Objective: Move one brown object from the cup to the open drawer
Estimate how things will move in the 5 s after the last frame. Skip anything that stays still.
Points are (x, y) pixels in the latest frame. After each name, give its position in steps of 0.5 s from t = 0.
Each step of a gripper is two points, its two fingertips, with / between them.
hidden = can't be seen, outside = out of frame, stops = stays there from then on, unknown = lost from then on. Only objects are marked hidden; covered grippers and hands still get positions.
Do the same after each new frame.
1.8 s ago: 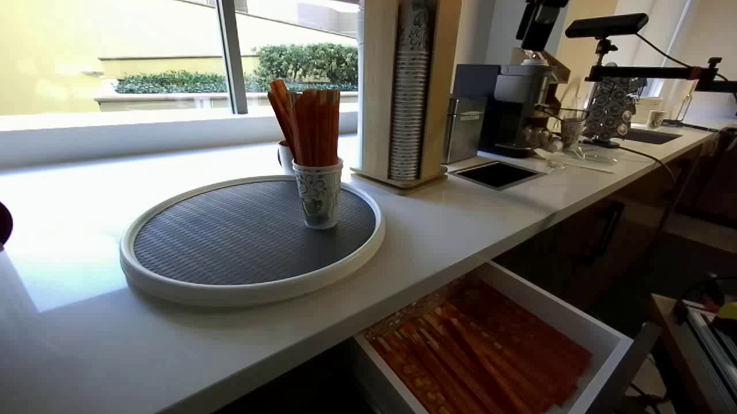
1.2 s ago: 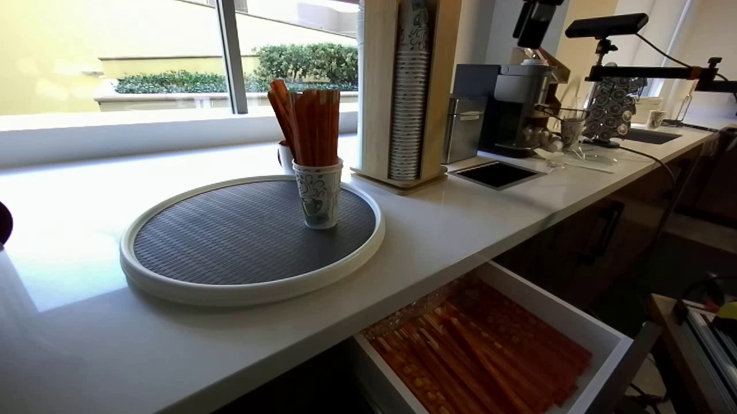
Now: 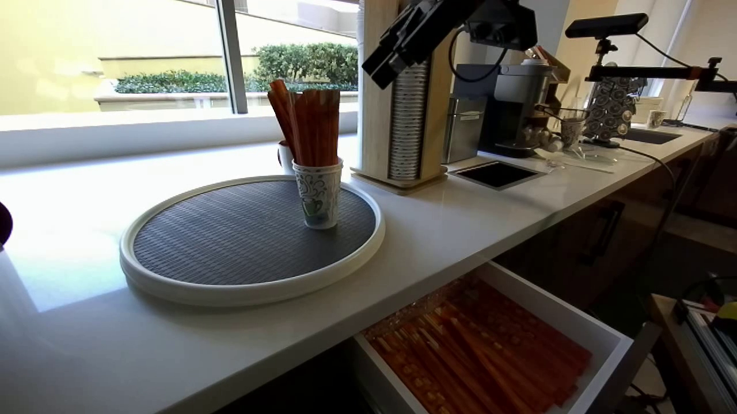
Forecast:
gripper: (365, 72)/(376, 84) (365, 66)/(376, 79) (376, 60)/(393, 76) (377, 72)/(404, 88) (375, 69)/(401, 85) (375, 78)/(403, 94) (370, 77)/(403, 94) (358, 99)/(390, 116) (341, 111)/(365, 131) (325, 116)/(342, 132) (318, 123)/(326, 130)

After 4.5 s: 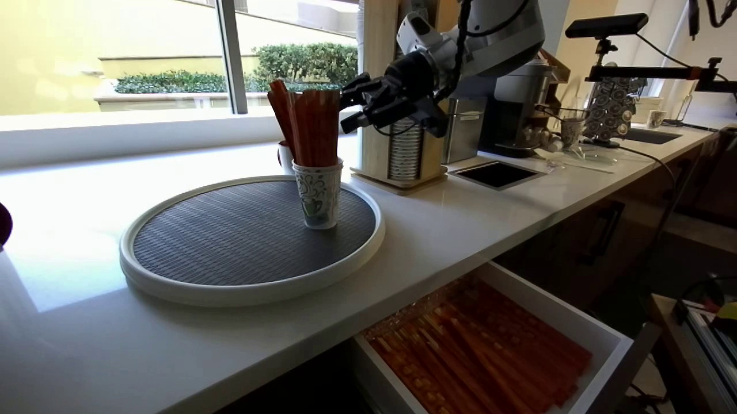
long brown packet: (326, 156) (323, 146) (320, 135) (318, 124) (322, 117) (325, 121) (316, 120) (294, 117) stops
patterned paper cup with brown packets: (318, 193) (314, 192) (310, 192) (306, 191) (312, 191) (312, 190) (309, 186) (296, 186) stops
gripper: (326, 116)/(343, 132) (318, 123)/(327, 131) (314, 111)/(317, 114) (311, 92)/(314, 94) (316, 87)/(319, 89) (319, 90)/(322, 92) (310, 86)/(313, 88) (289, 83)/(291, 87) (272, 88)/(274, 91) (281, 86)/(283, 88) (285, 87)/(287, 90)

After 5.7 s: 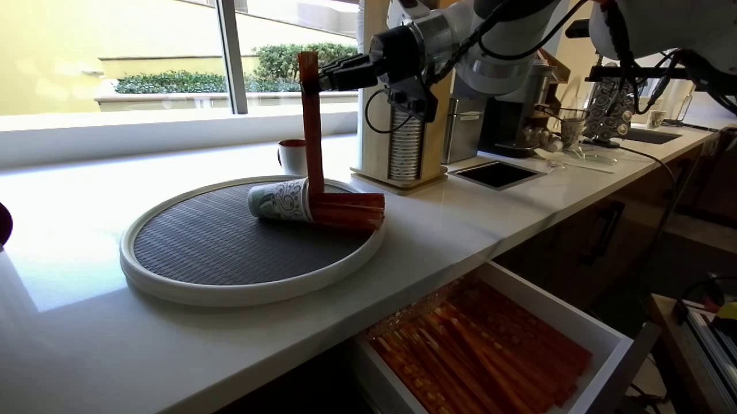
long brown packet: (312, 127) (317, 128) (334, 92) (386, 104) (441, 121) (478, 148) (477, 154) (491, 218) (532, 298) (523, 300) (517, 306)
gripper: (301, 92)/(303, 93) (304, 95)/(306, 96) (321, 53)/(324, 54) (368, 46)/(371, 46) (415, 84)/(416, 85) (448, 114)/(449, 116) (446, 115)/(447, 115) (445, 178)/(444, 177) (475, 252)/(474, 254) (469, 256)/(467, 258) (461, 258)/(459, 260)

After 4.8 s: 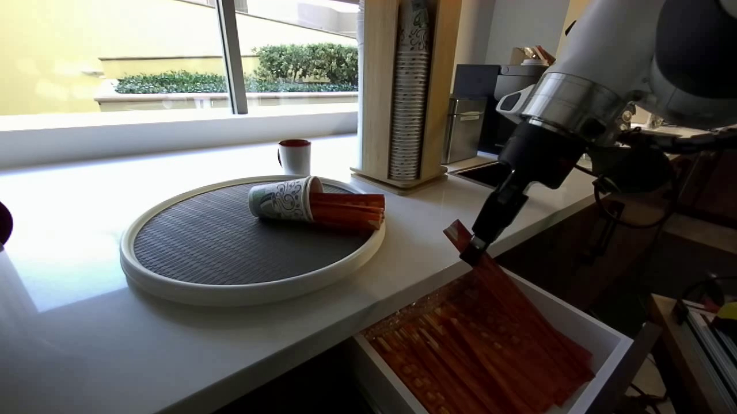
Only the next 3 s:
long brown packet: (521, 302) (512, 313) (516, 332) (517, 342) stops
gripper: (469, 261)/(467, 262) (460, 272)/(457, 274) (468, 303)/(465, 305) (470, 311)/(467, 313) (472, 308)/(464, 313) (479, 293)/(457, 306) (521, 212)/(512, 233)

